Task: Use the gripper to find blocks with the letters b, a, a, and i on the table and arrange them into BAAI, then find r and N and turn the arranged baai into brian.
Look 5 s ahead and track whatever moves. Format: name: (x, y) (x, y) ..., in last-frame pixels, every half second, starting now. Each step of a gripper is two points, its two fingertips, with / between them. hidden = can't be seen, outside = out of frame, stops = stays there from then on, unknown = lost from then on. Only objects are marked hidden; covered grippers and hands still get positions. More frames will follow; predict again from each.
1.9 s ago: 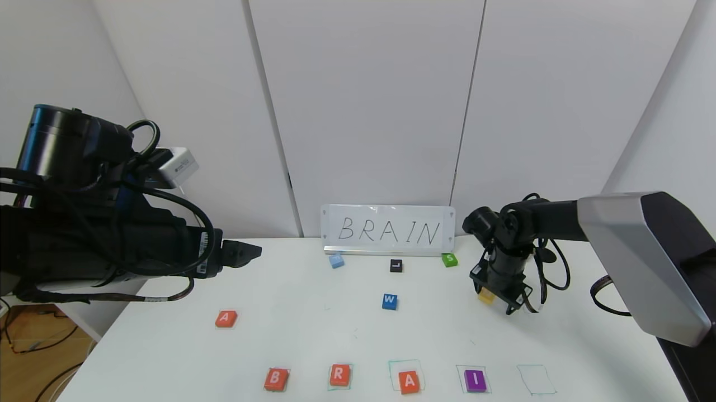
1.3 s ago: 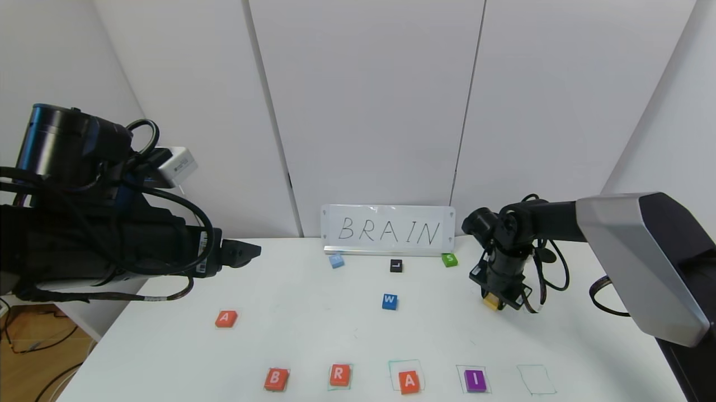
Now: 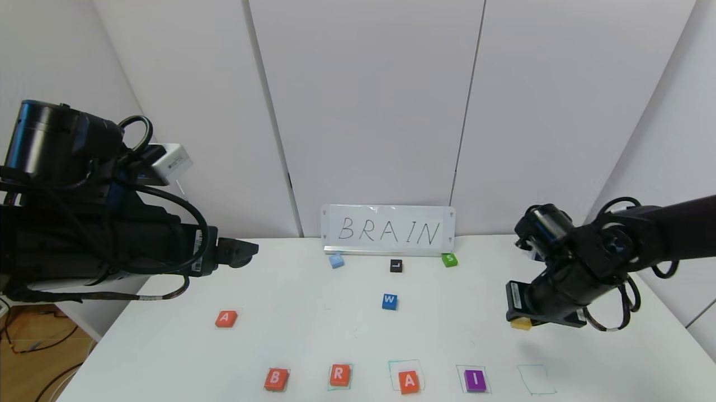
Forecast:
yellow letter block: (521, 319) (548, 343) (551, 356) (547, 365) (544, 371) (542, 376) stops
robot's right gripper: (515, 323)/(531, 327) (548, 353)/(564, 353) (548, 367)/(563, 367) (545, 375)/(560, 374) (543, 384)/(558, 382) (541, 389)/(557, 387) (537, 388)/(552, 386) (536, 389)/(551, 387) (536, 389)/(552, 387) (525, 391)/(563, 386) (518, 388)/(565, 384)

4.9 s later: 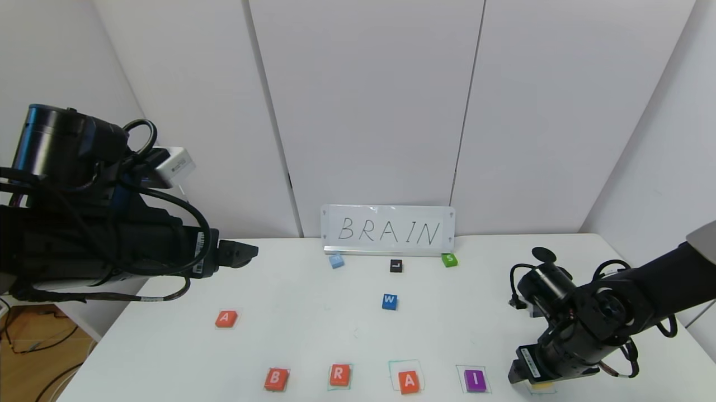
robot's left gripper: (187, 246)/(253, 252) (187, 246)/(252, 252) (172, 255)/(241, 263) (116, 308)/(195, 321) (5, 379)/outside outside outside outside outside outside outside
robot's right gripper: (518, 389)/(565, 384) (516, 382)/(567, 378) (518, 360)/(570, 357) (555, 348)/(616, 344) (657, 364)/outside outside outside stops

